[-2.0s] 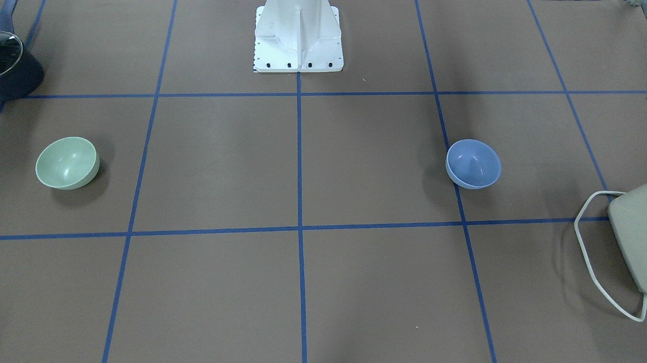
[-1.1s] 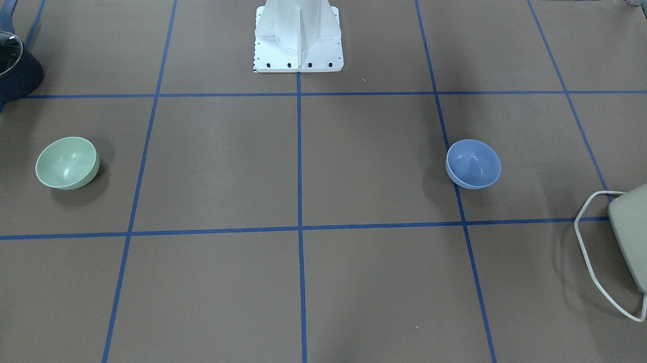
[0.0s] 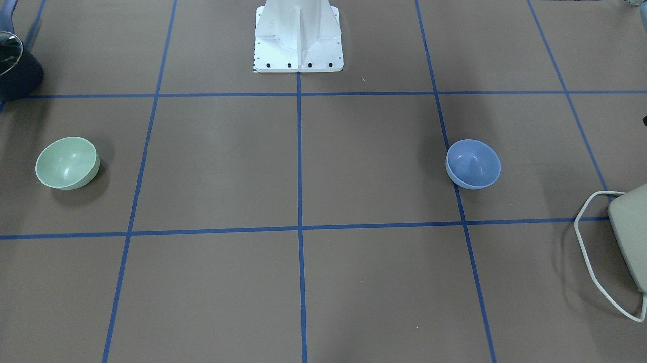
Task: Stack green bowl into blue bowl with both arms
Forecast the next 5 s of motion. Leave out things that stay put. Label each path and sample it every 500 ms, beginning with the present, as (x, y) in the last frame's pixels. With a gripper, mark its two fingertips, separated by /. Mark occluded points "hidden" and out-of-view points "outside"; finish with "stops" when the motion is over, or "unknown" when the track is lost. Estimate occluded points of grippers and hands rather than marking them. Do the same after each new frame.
blue bowl: (473, 164) (473, 164) (465, 164) (443, 163) (421, 162) (384, 161) (337, 159) (299, 158) stops
robot's left gripper: outside/(610, 131) (565, 157)/(530, 150) (523, 169)/(495, 163) (497, 171)/(492, 170) (470, 168)/(468, 167) (385, 160)/(383, 160) (335, 162)/(334, 161) (327, 161)/(326, 161) (328, 158)/(319, 157) (381, 153)/(346, 146) (512, 151)/(471, 140)

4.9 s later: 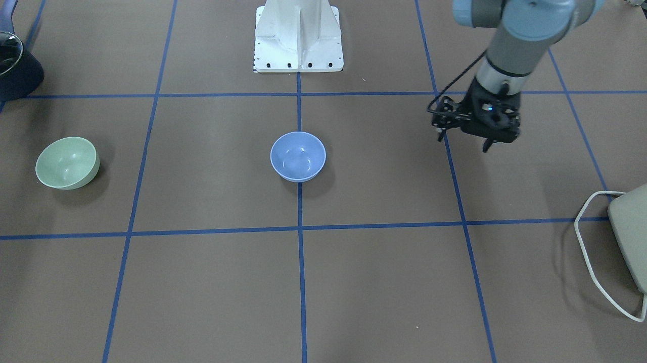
green bowl: (68, 163) (68, 163) (68, 163) (68, 163) (69, 163) (74, 161) (88, 169) (164, 161) (263, 146) (307, 141) (304, 144)
robot's left gripper: (481, 149)/(441, 139) outside/(611, 127) outside outside stops
robot's right gripper: outside outside (0, 160)/outside (37, 162)/outside (61, 159)/(25, 173) (53, 169)/(48, 171) (66, 178)/(64, 179) (149, 187)/(147, 187) (257, 154)/(256, 154) (286, 134)/(285, 134) (276, 140)/(275, 140)

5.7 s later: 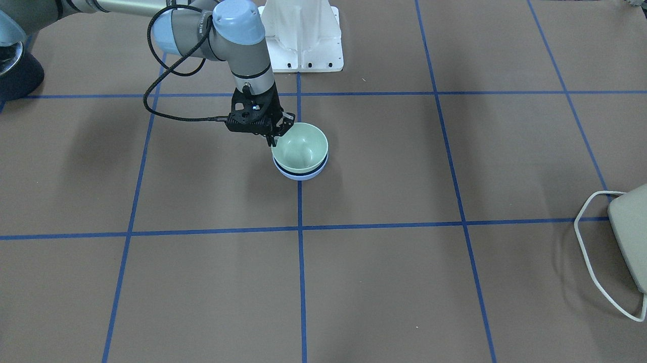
robot's right gripper: (276, 143)/(274, 143) (276, 145)/(275, 145) (277, 147)/(275, 147) (277, 157)/(264, 156) (250, 171)/(211, 170) (131, 192)/(82, 200) outside outside outside outside outside

